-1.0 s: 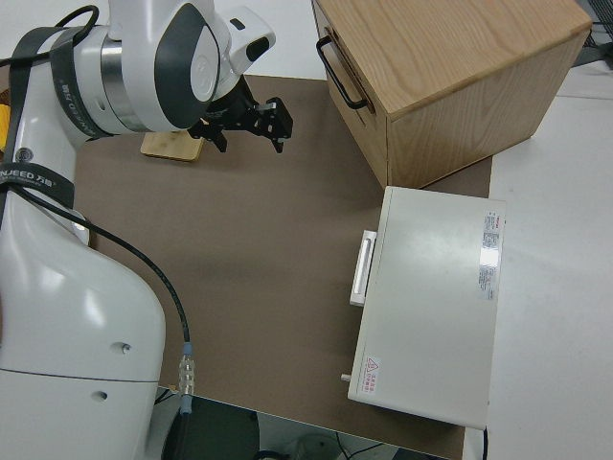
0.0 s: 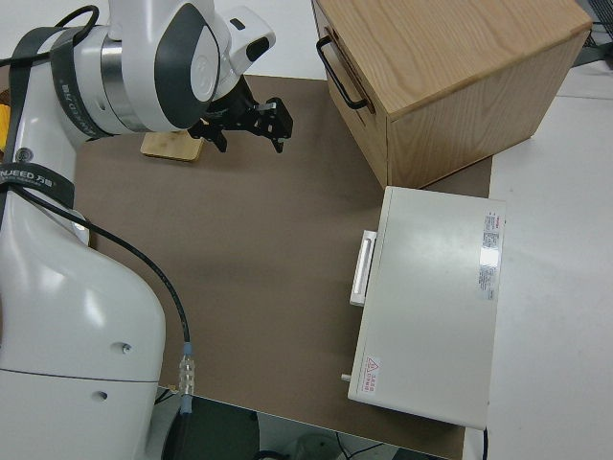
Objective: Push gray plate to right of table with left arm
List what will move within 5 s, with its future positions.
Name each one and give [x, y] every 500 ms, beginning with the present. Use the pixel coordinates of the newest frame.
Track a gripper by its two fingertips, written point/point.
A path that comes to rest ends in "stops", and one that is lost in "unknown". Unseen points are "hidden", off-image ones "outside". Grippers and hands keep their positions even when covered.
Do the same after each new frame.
gray plate: [57, 240] [57, 240] [57, 240] [57, 240] [57, 240] [57, 240] [57, 240] [57, 240] [61, 240] [74, 241] [105, 245]
left black gripper: [38, 177]/[61, 150] [37, 183]/[57, 161] [34, 195]/[49, 178] [30, 209]/[41, 197] [28, 221]/[33, 214] [26, 232]/[27, 227] [25, 238]/[26, 234] [26, 240]/[27, 236] [32, 241]/[33, 237] [47, 243]/[48, 239] [78, 247]/[79, 244]

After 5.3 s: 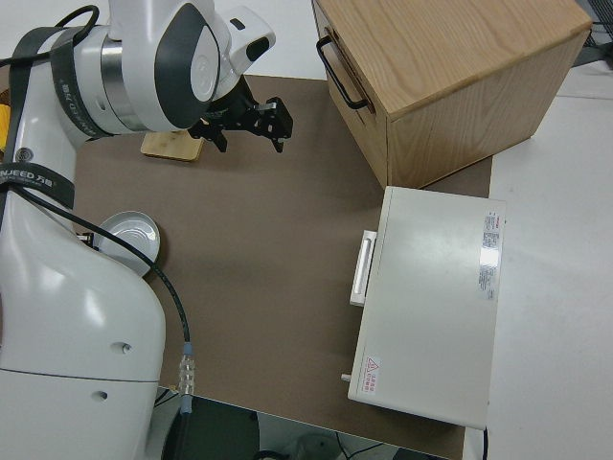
gray plate: [125, 247] [165, 254] [203, 260] [230, 260] [243, 261] stops
left black gripper: [98, 250]/[99, 247] [136, 260]/[137, 257] [173, 270]/[174, 266] [201, 272]/[202, 268] [201, 269]/[209, 264] [178, 262]/[198, 255] [154, 255]/[186, 246] [106, 237]/[142, 226] [57, 215]/[91, 201] [50, 200]/[79, 181] [42, 185]/[68, 161]

